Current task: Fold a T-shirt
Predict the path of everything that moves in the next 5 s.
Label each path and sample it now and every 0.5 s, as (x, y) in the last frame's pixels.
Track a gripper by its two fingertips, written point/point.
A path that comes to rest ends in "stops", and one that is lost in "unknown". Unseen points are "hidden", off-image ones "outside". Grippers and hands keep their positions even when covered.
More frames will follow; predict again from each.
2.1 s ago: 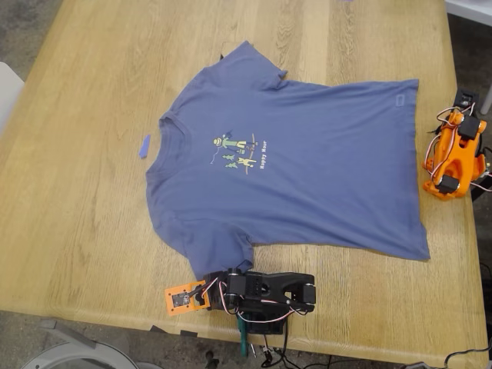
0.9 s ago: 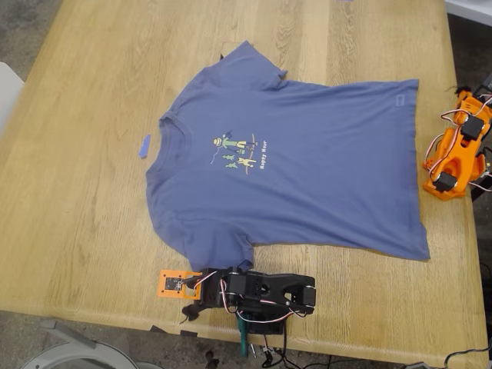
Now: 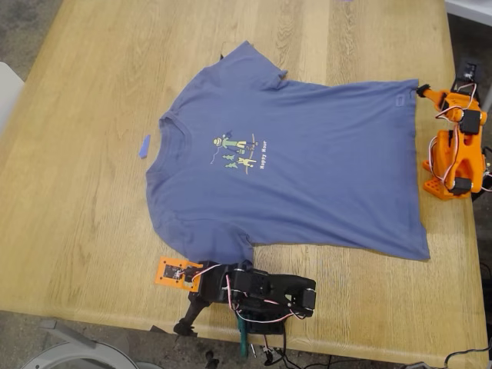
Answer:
left gripper: (181, 331)/(200, 281) (177, 318)/(203, 271) (173, 294)/(203, 246) (167, 269)/(198, 227) (161, 243)/(193, 209) (154, 223)/(186, 194) (142, 221)/(173, 196) (130, 216)/(162, 195) (124, 211)/(157, 193) (127, 209)/(157, 192) (136, 207)/(157, 192)
right gripper: (420, 91)/(450, 95) (410, 104)/(440, 98) (413, 102)/(438, 89) (384, 121)/(400, 103) (356, 140)/(362, 118) (327, 154)/(326, 129) (297, 149)/(300, 127) (286, 162)/(288, 141) (281, 170)/(284, 150) (280, 172)/(284, 152) (284, 176)/(287, 157)

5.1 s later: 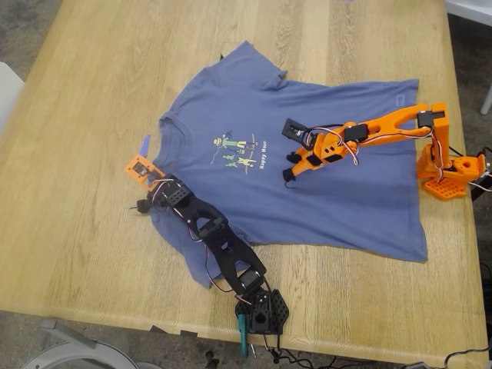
blue T-shirt: (284, 163) (284, 163) (286, 163) (286, 163) (287, 163) (288, 164) (289, 165) (290, 167) (292, 167) (293, 167) (295, 164)
left gripper: (138, 207)/(157, 192) (145, 201)/(157, 191) (154, 194)/(160, 190) (159, 191)/(163, 188) (164, 190)/(167, 187) (170, 189)/(173, 186) (176, 189)/(179, 186) (182, 189)/(185, 186) (189, 186)/(192, 182) (197, 181)/(200, 178) (211, 174)/(214, 171)
right gripper: (285, 177)/(288, 158) (281, 179)/(284, 161) (281, 187)/(285, 169) (283, 193)/(288, 176) (284, 198)/(290, 182) (285, 203)/(290, 188) (285, 205)/(289, 192) (286, 207)/(289, 196) (286, 206)/(289, 196) (287, 203)/(288, 196) (286, 190)/(287, 185)

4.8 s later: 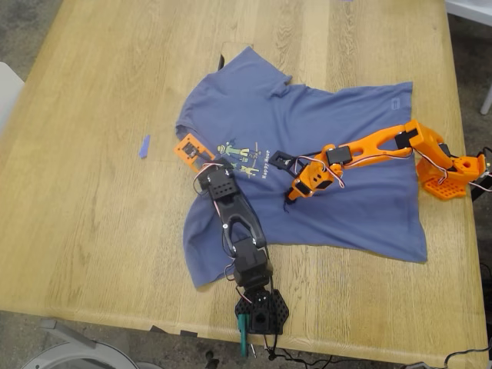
blue T-shirt: (294, 167) (297, 160) (304, 153) (311, 147) (316, 143) (321, 139) (327, 139) stops
left gripper: (201, 178)/(204, 175) (225, 166)/(228, 163) (248, 151)/(252, 149) (270, 147)/(275, 146) (297, 146)/(302, 145) (328, 148)/(333, 149) (355, 157)/(359, 158) (370, 165)/(375, 167) (377, 172)/(384, 175) (380, 176)/(390, 183) (368, 170)/(386, 189)
right gripper: (287, 201)/(288, 195) (286, 175)/(286, 171) (290, 157)/(290, 153) (289, 140)/(289, 135) (287, 125)/(286, 121) (287, 112)/(286, 107) (290, 108)/(289, 103) (292, 109)/(291, 104) stops

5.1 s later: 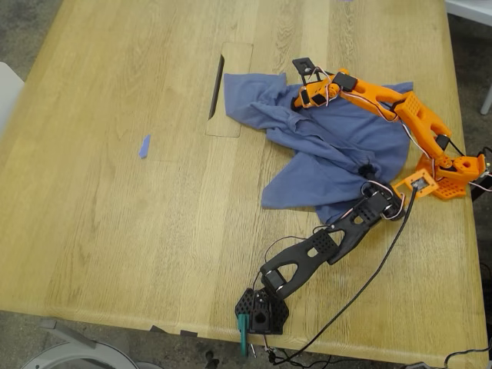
blue T-shirt: (329, 141) (329, 141) (327, 140) (325, 138) (321, 135) (310, 130) (304, 126) (304, 122) (304, 118) (301, 117) (306, 115)
left gripper: (366, 169)/(385, 190) (358, 164)/(376, 187) (358, 161)/(367, 178) (351, 161)/(356, 170) (344, 158)/(347, 162) (321, 145)/(324, 149) (310, 133)/(314, 136) (307, 125)/(313, 128) (299, 113)/(304, 116) (294, 100)/(301, 103) (293, 92)/(301, 95)
right gripper: (294, 106)/(293, 101) (294, 106)/(293, 101) (294, 105)/(293, 100) (295, 103)/(294, 99) (298, 99)/(297, 95) (301, 98)/(300, 94) (302, 92)/(301, 88) (308, 76)/(308, 70) (315, 57)/(315, 51) (326, 37)/(328, 31) (348, 21)/(351, 15)

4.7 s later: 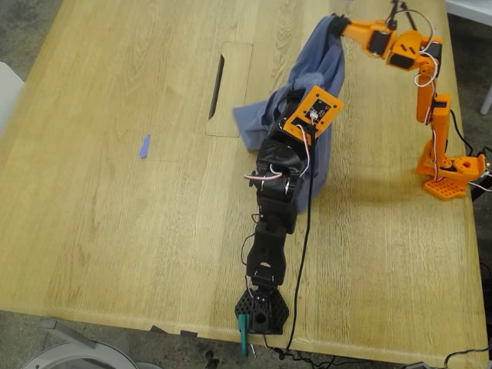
blue T-shirt: (300, 118) (311, 114) (321, 110) (351, 127) (372, 141) (385, 150) (393, 157) (374, 171) (368, 173) (359, 176) (352, 186)
left gripper: (294, 94)/(301, 97) (293, 90)/(301, 94) (292, 87)/(301, 90) (316, 104)/(325, 109) (338, 127)/(347, 133) (359, 149)/(366, 156) (374, 166)/(379, 174) (351, 165)/(357, 172) (347, 168)/(353, 174) (341, 174)/(347, 179) (335, 178)/(341, 183)
right gripper: (333, 28)/(335, 22) (358, 16)/(361, 11) (383, 4)/(387, 1) (418, 13)/(422, 7) (441, 26)/(446, 18) (455, 37)/(459, 29) (457, 48)/(459, 39) (444, 67)/(444, 57) (432, 74)/(431, 65) (419, 81)/(419, 73) (407, 101)/(406, 93)

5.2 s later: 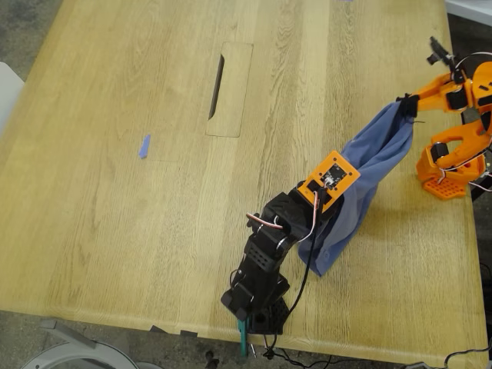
blue T-shirt: (349, 191) (344, 196) (339, 195) (333, 193) (326, 190) (320, 184) (312, 174) (301, 162) (294, 155) (291, 150) (289, 144)
left gripper: (333, 180)/(339, 184) (324, 182)/(330, 187) (317, 178)/(324, 181) (297, 167)/(303, 170) (276, 157)/(282, 159) (256, 149)/(262, 149) (240, 140)/(246, 140) (224, 132)/(231, 132) (217, 127)/(223, 126) (214, 122)/(220, 121) (212, 115)/(218, 115)
right gripper: (402, 108)/(401, 101) (390, 124)/(389, 118) (369, 122)/(368, 116) (348, 117)/(348, 111) (328, 112)/(328, 106) (314, 105)/(315, 99) (298, 91)/(300, 86) (284, 84)/(286, 79) (279, 80)/(281, 75) (277, 73)/(279, 67) (276, 65)/(279, 59)

